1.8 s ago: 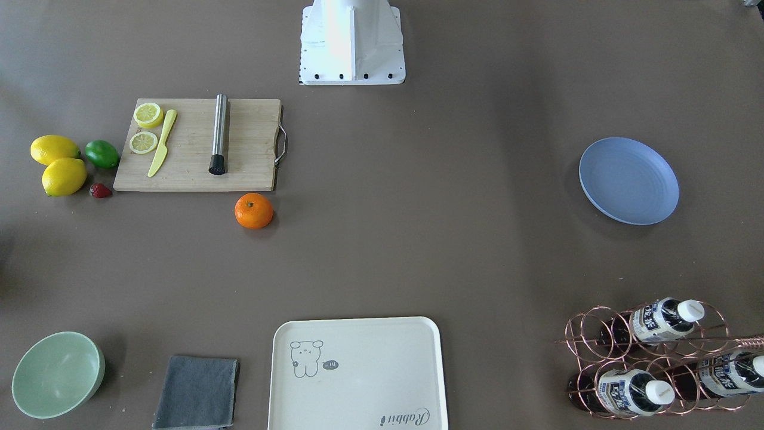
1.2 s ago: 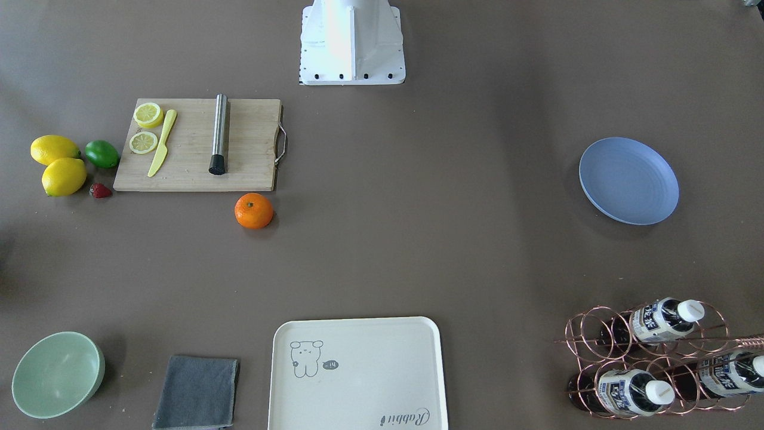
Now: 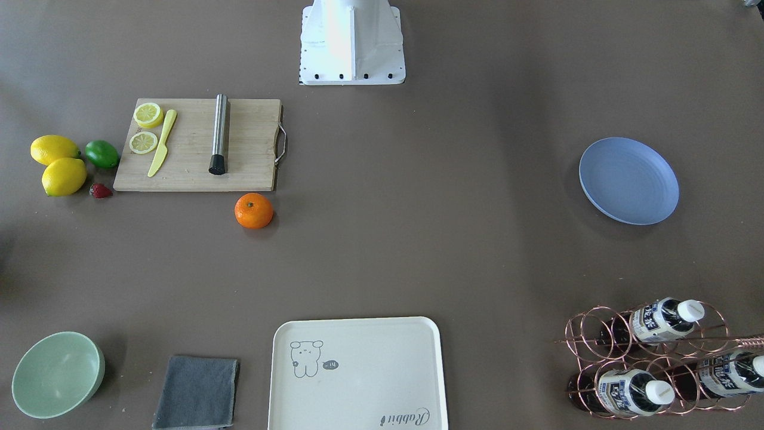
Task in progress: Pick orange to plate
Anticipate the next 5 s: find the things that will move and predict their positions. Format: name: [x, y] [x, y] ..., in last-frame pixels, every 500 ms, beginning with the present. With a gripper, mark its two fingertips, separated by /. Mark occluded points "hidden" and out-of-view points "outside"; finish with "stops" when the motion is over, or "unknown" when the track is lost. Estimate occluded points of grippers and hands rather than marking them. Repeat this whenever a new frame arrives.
blue plate: [629, 180] [629, 180] [629, 180] [629, 180] [629, 180] [629, 180] [629, 181] [618, 186] [607, 192] [567, 185] [506, 174]
robot's left gripper: outside outside outside [755, 157]/[718, 154] [712, 182]/[679, 178] [690, 192]/[661, 189] [681, 194]/[655, 191] [670, 195]/[659, 194] [660, 195]/[658, 195] [627, 188]/[625, 188] [549, 168]/[548, 168]

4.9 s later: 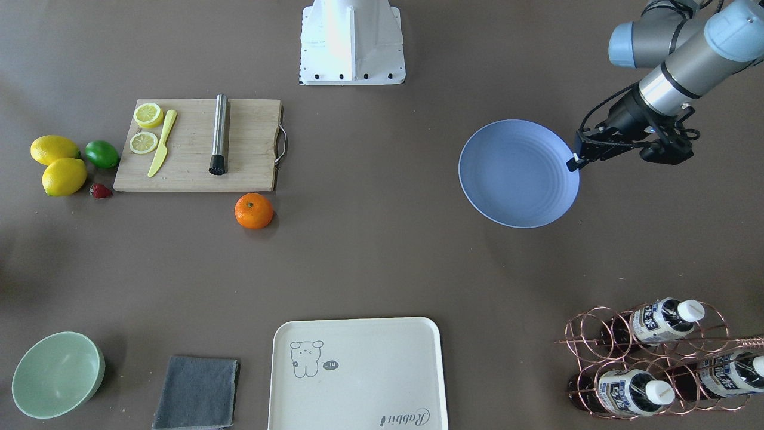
blue plate: [519, 173] [462, 177] [405, 180] [363, 183] stops
orange: [253, 210] [253, 210] [253, 210] [253, 210] [253, 210] [254, 210] [256, 210] [272, 206] [306, 196] [343, 173] [349, 176]
robot's left gripper: [571, 169]/[569, 169] [475, 170]/[473, 170] [424, 173]/[423, 173] [409, 173]/[408, 173] [414, 173]/[402, 173] [428, 169]/[391, 171] [428, 169]/[391, 171] [429, 169]/[393, 172] [455, 177]/[417, 178] [510, 189]/[470, 187] [514, 188]/[475, 186]
robot's right gripper: outside [77, 166]/[21, 185] [196, 173]/[144, 187] [237, 190]/[190, 206] [254, 200]/[209, 214] [261, 205]/[218, 216] [269, 205]/[227, 216] [271, 207]/[236, 217] [322, 189]/[287, 198] [360, 168]/[326, 175] [374, 178]/[341, 186]

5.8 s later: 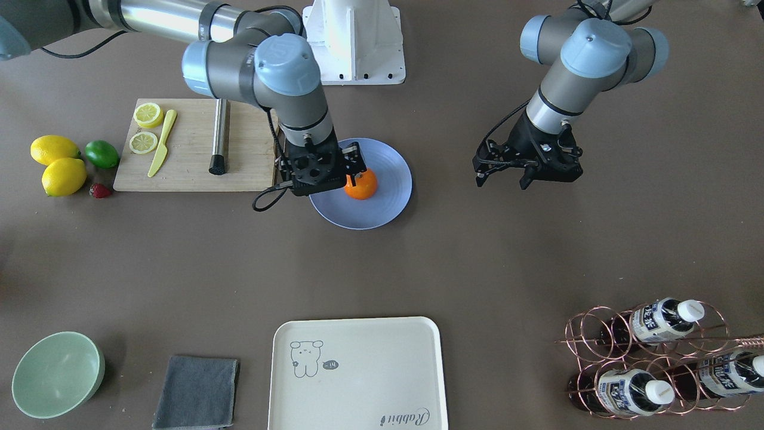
robot's left gripper: [518, 187]/[478, 184] [617, 187]/[575, 178] outside/[721, 153] outside stops
robot's right gripper: [348, 186]/[304, 195] [156, 207]/[99, 225] outside outside outside outside outside stops

